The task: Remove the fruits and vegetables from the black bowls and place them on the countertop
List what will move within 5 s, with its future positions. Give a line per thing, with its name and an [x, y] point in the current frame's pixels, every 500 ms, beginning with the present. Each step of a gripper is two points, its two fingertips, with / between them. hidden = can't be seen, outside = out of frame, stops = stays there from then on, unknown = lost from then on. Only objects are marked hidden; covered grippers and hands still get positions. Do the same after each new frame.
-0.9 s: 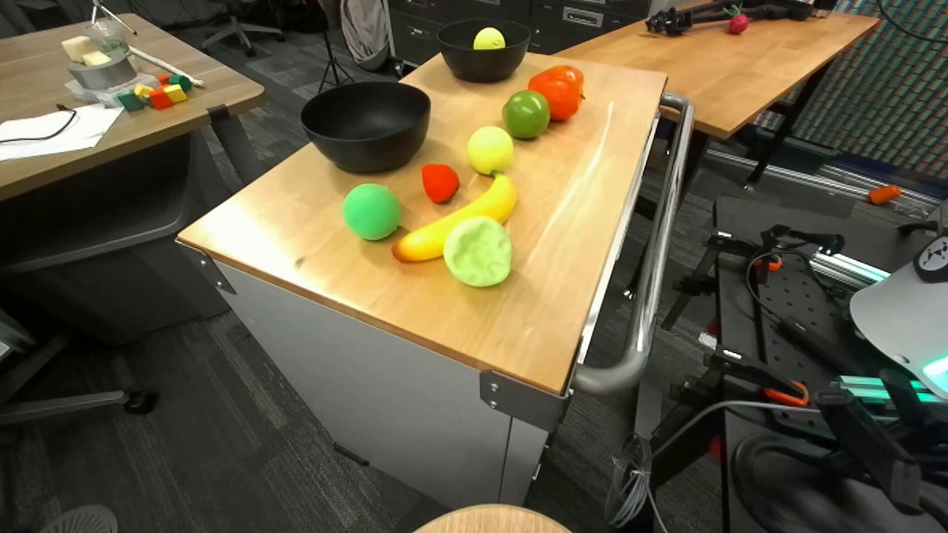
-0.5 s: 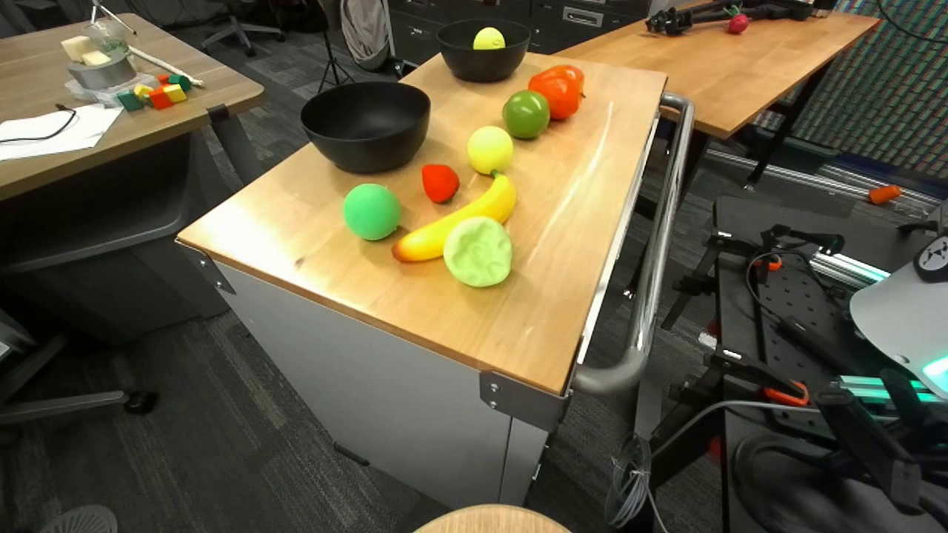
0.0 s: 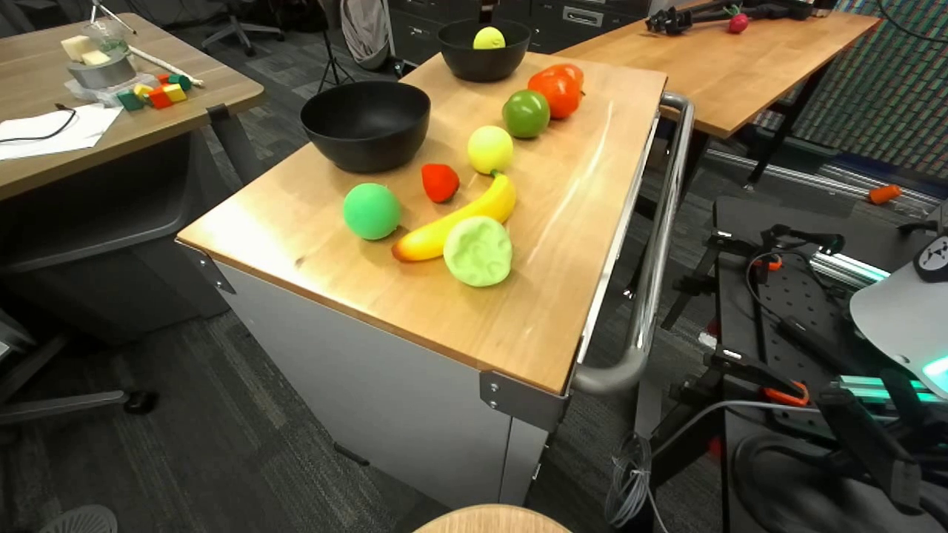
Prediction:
yellow lemon: [489, 43] [489, 43] [490, 44] [493, 46] [487, 38] hidden hidden hidden [608, 28] [615, 55] [610, 65]
gripper: outside/[485, 23] [479, 14]/[488, 44] [488, 29]/[496, 58] [494, 40]/[500, 58] outside/[480, 15] outside outside outside [614, 18]/[610, 44] [618, 50]/[615, 73] [609, 72]/[607, 94]

